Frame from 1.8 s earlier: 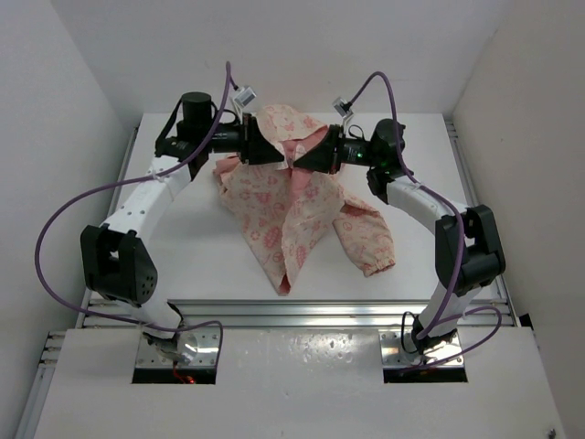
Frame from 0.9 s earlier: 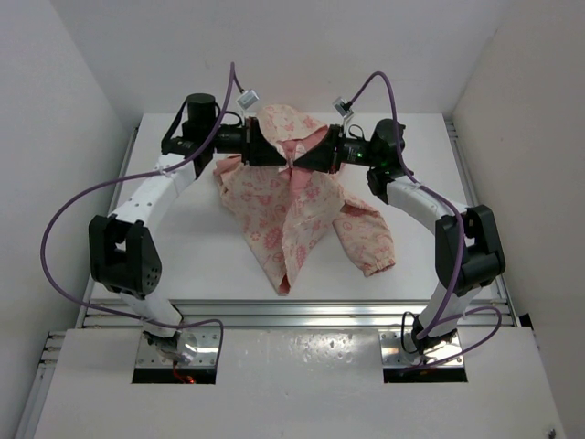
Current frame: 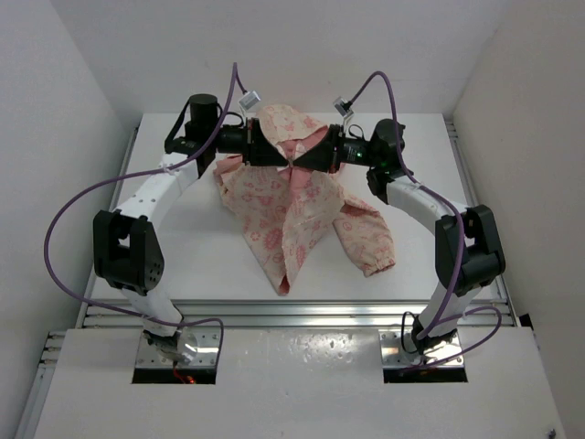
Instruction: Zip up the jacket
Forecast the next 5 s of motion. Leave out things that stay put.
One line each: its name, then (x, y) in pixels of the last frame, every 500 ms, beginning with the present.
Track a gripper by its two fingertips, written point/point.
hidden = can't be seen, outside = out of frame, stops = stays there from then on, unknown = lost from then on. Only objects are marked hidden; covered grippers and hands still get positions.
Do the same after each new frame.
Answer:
robot's left gripper: (288, 162)/(288, 162) (288, 159)/(288, 159) (291, 167)/(291, 167) (290, 167)/(290, 167) (290, 166)/(290, 167) (282, 175)/(284, 184) (265, 153)/(267, 166) (287, 165)/(285, 175) (288, 167)/(286, 173) (292, 171)/(291, 176) (292, 172)/(292, 174)
robot's right gripper: (294, 161)/(294, 161) (293, 158)/(293, 158) (293, 159)/(293, 159) (292, 153)/(292, 153) (292, 150)/(292, 150) (295, 146)/(295, 145) (296, 156)/(296, 156) (291, 164)/(291, 164) stops

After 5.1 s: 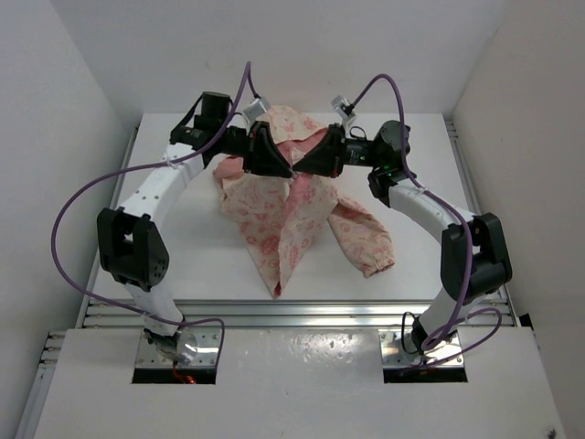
robot's left gripper: (293, 171)/(292, 173) (293, 170)/(292, 171) (292, 169)/(291, 170) (291, 165)/(291, 166) (288, 158)/(287, 159) (291, 156)/(291, 157) (291, 159)/(291, 160) (293, 158)/(292, 159) (293, 158)/(293, 159) (296, 164)/(296, 165) (296, 161)/(296, 162)
robot's right gripper: (293, 166)/(293, 165) (293, 167)/(293, 166) (293, 168)/(293, 168) (294, 169)/(294, 169) (309, 162)/(309, 158) (285, 184)/(285, 180) (286, 190)/(291, 184) (283, 180)/(290, 172) (284, 170)/(285, 170) (297, 182)/(297, 181) (306, 179)/(306, 179)

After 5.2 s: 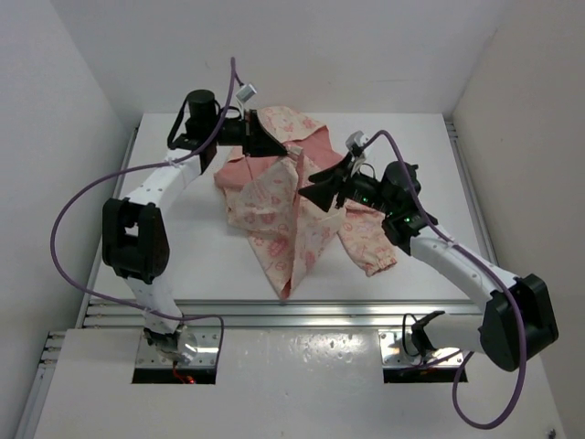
pink patterned hooded jacket: (300, 200) (300, 199) (300, 197) (300, 196) (300, 195) (300, 196) (301, 198) (303, 202) (309, 203) (318, 202) (322, 205)
robot's left gripper: (287, 151)/(288, 151) (286, 147)/(286, 147) (286, 142)/(287, 142) (287, 142)/(287, 142) (287, 143)/(287, 143) (287, 140)/(287, 140) (288, 148)/(288, 148) (287, 164)/(287, 164) (267, 141)/(268, 141) (240, 129)/(241, 129) (189, 116)/(211, 118)
robot's right gripper: (300, 188)/(309, 177) (302, 154)/(303, 154) (292, 148)/(297, 152) (293, 152)/(299, 156) (292, 147)/(294, 149) (287, 150)/(288, 150) (298, 157)/(298, 157) (329, 184)/(330, 184) (369, 196)/(370, 196) (403, 196)/(404, 196) (408, 173)/(436, 178)

